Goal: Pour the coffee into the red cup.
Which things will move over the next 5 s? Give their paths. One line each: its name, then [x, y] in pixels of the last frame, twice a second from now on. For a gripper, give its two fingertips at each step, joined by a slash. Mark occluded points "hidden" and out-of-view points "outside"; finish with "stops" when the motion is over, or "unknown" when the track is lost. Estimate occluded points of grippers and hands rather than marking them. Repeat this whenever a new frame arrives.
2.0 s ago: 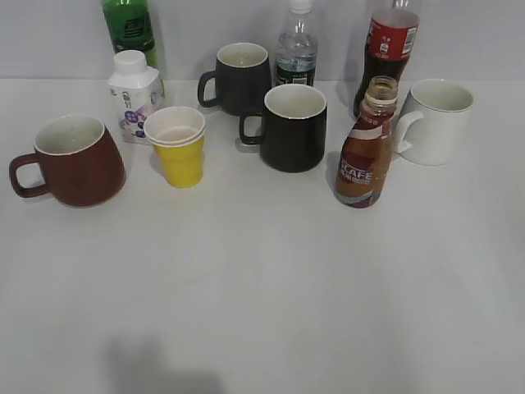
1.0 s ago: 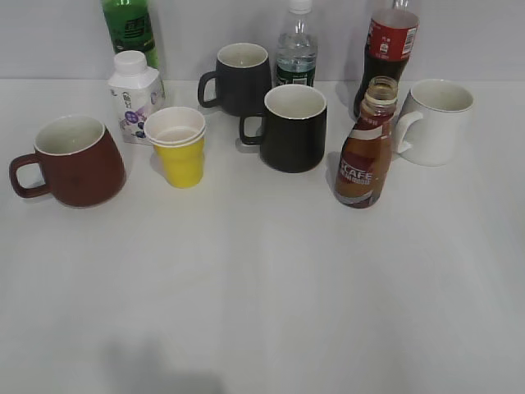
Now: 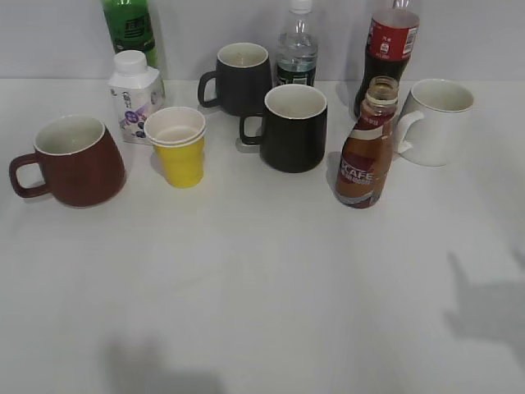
dark red mug: [73, 161] [73, 161] [73, 161] [73, 161] [73, 161] [73, 161] [80, 155] [80, 154] [80, 154] [81, 153] [84, 146]
robot's left gripper: outside outside outside outside outside/[14, 194] [4, 177]/[26, 177] [20, 155]/[40, 154] [15, 162]/[35, 162] [18, 153]/[38, 155] [38, 145]/[54, 148] [48, 136]/[52, 137]
robot's right gripper: outside outside [464, 123]/[521, 112] [456, 118]/[506, 108] [457, 113]/[507, 103] [457, 113]/[507, 103] [456, 113]/[507, 103] [455, 116]/[505, 106] [455, 116]/[505, 106] [450, 123]/[497, 114] [444, 131]/[486, 120]

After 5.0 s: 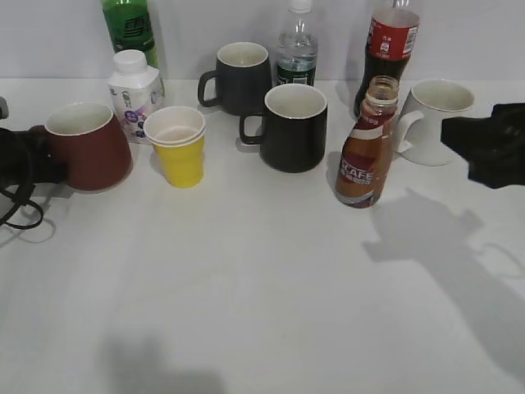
dark red mug: [85, 147] [75, 134] [95, 157] [127, 179] [168, 202] [213, 194] [239, 188] [245, 197] [249, 202] [254, 204] [259, 206]
brown coffee bottle: [366, 146] [366, 146] [363, 144] [361, 143] [360, 141] [357, 108] [342, 85] [329, 87] [326, 88] [324, 89] [321, 90]
robot's left gripper: [48, 137]/[53, 137] [34, 117]/[38, 118] [32, 139]/[37, 140] [102, 159]/[106, 161] [129, 171]/[133, 173] [186, 169]/[189, 171] [216, 148]/[219, 151] [222, 155]/[225, 159] [234, 153]/[237, 156] [239, 151]/[242, 154] [244, 155]/[246, 158]
robot's right gripper: [447, 128]/[489, 118] [378, 154]/[422, 137] [351, 155]/[396, 142] [333, 169]/[374, 158] [324, 151]/[357, 141] [327, 125]/[361, 107] [289, 99]/[314, 61] [292, 103]/[304, 57] [293, 102]/[301, 56] [291, 99]/[296, 52] [292, 98]/[294, 52]

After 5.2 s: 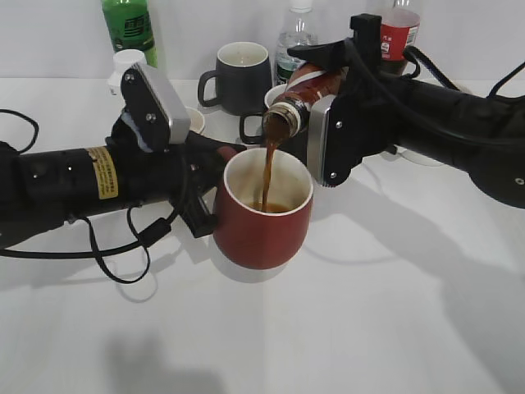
dark red mug: [261, 207] [261, 207] [261, 208] [260, 210] [260, 209] [260, 199] [226, 167] [156, 123] [92, 85] [101, 116] [109, 146]
brown coffee bottle: [320, 90] [318, 90] [317, 91] [316, 91] [316, 90] [319, 86] [334, 81] [360, 77] [383, 73] [387, 78] [390, 82]
yellow paper cup: [176, 145] [176, 145] [176, 145] [176, 145] [176, 145] [176, 145] [176, 145] [176, 145] [177, 145] [187, 142] [196, 140]
robot's left gripper: [244, 156]/[247, 159] [245, 156]/[247, 160] [244, 157]/[247, 160] [244, 158]/[247, 161] [244, 158]/[246, 162] [241, 150]/[243, 153] [217, 122]/[220, 124] [132, 75]/[136, 77] [50, 75]/[55, 76] [64, 115]/[68, 116] [68, 135]/[72, 136]
robot's right gripper: [292, 98]/[294, 52] [293, 97]/[292, 53] [293, 94]/[291, 50] [293, 93]/[290, 50] [293, 93]/[290, 50] [289, 95]/[293, 48] [298, 80]/[321, 36] [328, 59]/[365, 39] [344, 87]/[382, 75] [348, 99]/[386, 87] [348, 97]/[386, 85]

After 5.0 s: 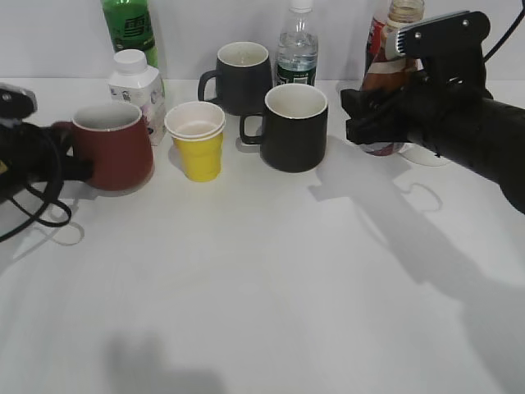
dark red mug: [109, 145] [107, 151] stops
brown coffee bottle: [390, 82] [390, 82] [385, 91] [377, 115] [376, 133] [379, 143] stops
robot's left gripper: [67, 133]/[71, 134] [59, 142]/[64, 143] [42, 140]/[69, 145] [38, 162]/[65, 168] [24, 165]/[52, 169] [3, 166]/[32, 167] outside/[4, 170] outside outside outside outside
robot's right gripper: [348, 98]/[386, 85] [348, 97]/[387, 85] [349, 98]/[387, 85] [340, 131]/[376, 120] [342, 149]/[380, 137] [347, 155]/[391, 142] [365, 188]/[410, 176] [414, 230]/[464, 215] outside outside outside

